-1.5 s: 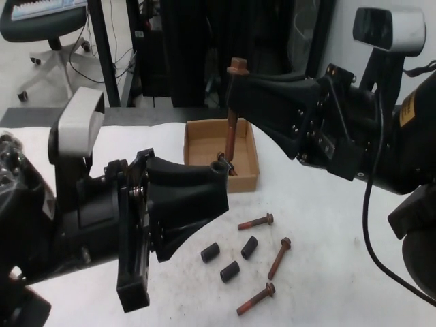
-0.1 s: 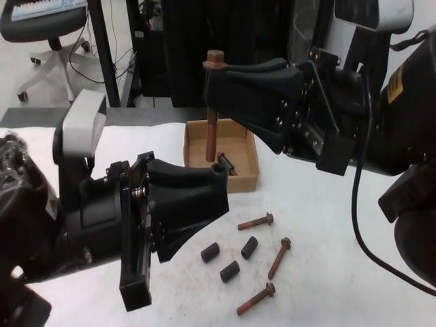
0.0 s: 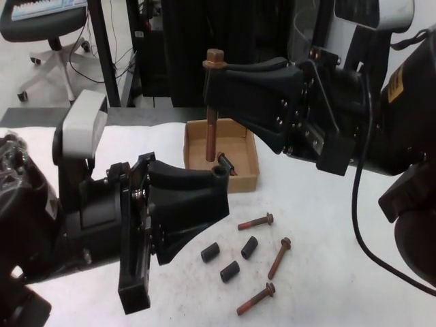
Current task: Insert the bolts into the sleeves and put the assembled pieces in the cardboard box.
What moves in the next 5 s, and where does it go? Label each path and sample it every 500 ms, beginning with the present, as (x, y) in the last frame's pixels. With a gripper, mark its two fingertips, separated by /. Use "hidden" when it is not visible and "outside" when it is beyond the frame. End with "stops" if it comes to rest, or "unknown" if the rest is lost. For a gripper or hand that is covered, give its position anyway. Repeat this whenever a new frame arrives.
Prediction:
rusty flange bolt: (213, 104) (220, 104) (228, 103) (226, 108) (219, 117) (218, 119) (222, 115) (224, 112) (223, 115) (222, 120) (223, 124)
black cylindrical sleeve: (221, 188) (220, 184) (219, 180) (219, 178) (219, 184) (220, 188) (221, 188) (221, 186) (223, 177) (225, 164) (227, 151)
left gripper: (228, 200)/(221, 183) (227, 195)/(220, 180) (226, 191)/(219, 176) (225, 189)/(219, 174) (226, 194)/(219, 179) (227, 199)/(220, 183) (228, 200)/(221, 184) (228, 198)/(221, 182) (229, 189)/(222, 173) (233, 175)/(224, 160) (236, 161)/(225, 146)
right gripper: (207, 89)/(213, 80) (214, 89)/(220, 79) (221, 88)/(227, 79) (221, 92)/(226, 83) (213, 103)/(218, 93) (213, 104)/(217, 94) (217, 99)/(221, 89) (218, 96)/(223, 87) (217, 99)/(222, 90) (216, 106)/(221, 96) (216, 110)/(219, 98)

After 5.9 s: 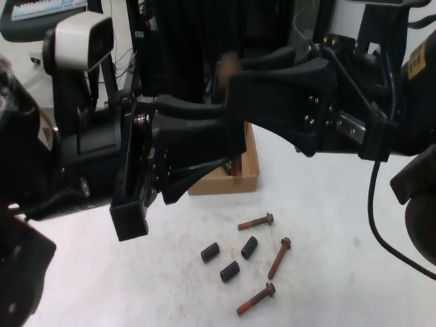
rusty flange bolt: (234, 116) (232, 136) (233, 139) (235, 146) (231, 133) (214, 134) (198, 142) (200, 160) (206, 171) stops
black cylindrical sleeve: (234, 126) (231, 124) (232, 127) (234, 133) (231, 124) (215, 128) (199, 137) (202, 155) (208, 170) stops
left gripper: (244, 134)/(232, 120) (241, 132)/(229, 118) (243, 136)/(230, 121) (244, 143)/(232, 127) (240, 130)/(227, 120) (227, 130)/(214, 124) (216, 139)/(201, 133) (219, 153)/(202, 145) (221, 132)/(198, 121) (215, 58)/(194, 49) (135, 74)/(113, 61)
right gripper: (228, 96)/(220, 76) (235, 99)/(225, 84) (243, 93)/(230, 76) (282, 38)/(284, 30) (326, 45)/(331, 38) (334, 109)/(339, 102) (333, 169)/(338, 162) (333, 170)/(338, 163) (334, 171)/(339, 165) (337, 166)/(342, 159) (388, 120)/(396, 108)

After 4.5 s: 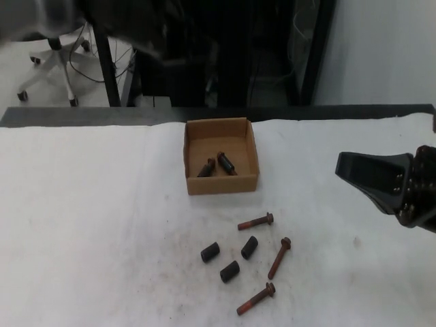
left gripper: (215, 58)/(194, 49) (135, 74)/(113, 61) (130, 209)/(115, 203) (200, 226)/(189, 210) (243, 210)/(238, 182) (252, 226)/(250, 199) (260, 240)/(260, 213) (261, 244)/(262, 216) (263, 247)/(264, 218) (265, 251)/(265, 221) (265, 254)/(265, 223)
right gripper: (337, 166)/(342, 159) (388, 120)/(396, 108) (384, 175)/(396, 165) (375, 204)/(392, 190) (370, 209)/(385, 195) (367, 211)/(382, 198) (365, 213)/(379, 201) stops

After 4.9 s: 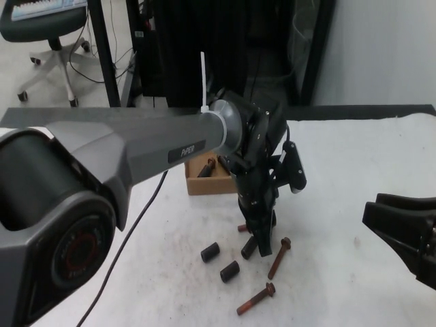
rusty flange bolt: (256, 224) (255, 224) (227, 188) (198, 151) (139, 146) (103, 208) (99, 223) (99, 237) (98, 242) stops
left gripper: (266, 255)/(266, 223) (261, 249)/(262, 222) (237, 206)/(233, 184) (213, 163)/(204, 146) (149, 140)/(138, 131) (113, 198)/(102, 192) (110, 213)/(100, 205) (110, 229)/(100, 221) (110, 233)/(100, 225) stops
right gripper: (364, 214)/(377, 203) (364, 214)/(377, 203) (363, 216)/(375, 206) (362, 219)/(373, 209) (334, 226)/(344, 213) (261, 222)/(265, 200) (236, 224)/(223, 199) (226, 262)/(213, 244) (224, 273)/(208, 256) (226, 283)/(211, 265) (230, 283)/(215, 266)

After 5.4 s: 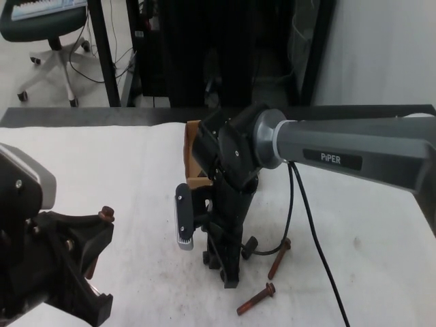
rusty flange bolt: (98, 243) (98, 243) (98, 209) (88, 116) (123, 106) (147, 111) (164, 113) (177, 118) (177, 117) (176, 116) (178, 121)
black cylindrical sleeve: (212, 255) (212, 255) (184, 243) (202, 215) (225, 129) (214, 139) (194, 176) (186, 186) (183, 185) (182, 193) (182, 195)
left gripper: (110, 234)/(100, 226) (110, 234)/(100, 226) (109, 200)/(98, 192) (96, 103)/(82, 98) (131, 94)/(117, 88) (154, 98)/(140, 92) (172, 100)/(158, 93) (184, 105)/(170, 97) (185, 104)/(170, 96) (184, 102)/(170, 95) (185, 108)/(172, 100)
right gripper: (230, 286)/(215, 266) (229, 285)/(215, 266) (199, 264)/(185, 254) (207, 230)/(201, 215) (220, 142)/(223, 126) (207, 152)/(212, 135) (187, 191)/(194, 171) (178, 202)/(185, 182) (176, 202)/(183, 181) (174, 211)/(182, 189) (174, 212)/(182, 191)

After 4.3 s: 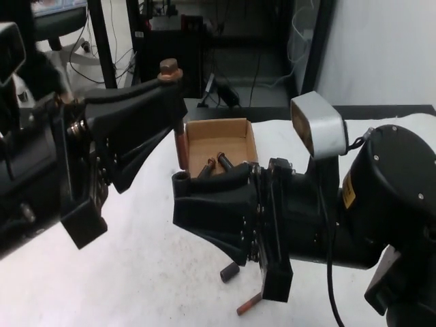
rusty flange bolt: (176, 114) (177, 119) (178, 125) (184, 144) (188, 164) (189, 197) (206, 191) (217, 162) (219, 140) (221, 139) (218, 152)
black cylindrical sleeve: (182, 193) (182, 194) (182, 196) (186, 192) (189, 191) (189, 198) (205, 180) (216, 153) (217, 134) (218, 134) (216, 149)
left gripper: (184, 100)/(170, 93) (185, 106)/(171, 98) (186, 112)/(172, 104) (195, 146)/(182, 126) (202, 174)/(191, 145) (189, 157)/(178, 131) (143, 107)/(132, 92) (115, 116)/(106, 108) (110, 172)/(101, 166) (108, 196)/(100, 190) (110, 197)/(102, 192)
right gripper: (174, 211)/(182, 189) (174, 212)/(182, 190) (174, 213)/(182, 191) (179, 209)/(186, 188) (182, 206)/(189, 185) (182, 214)/(189, 193) (198, 192)/(204, 175) (209, 160)/(216, 148) (208, 135)/(217, 128) (207, 136)/(218, 129) (215, 145)/(211, 136)

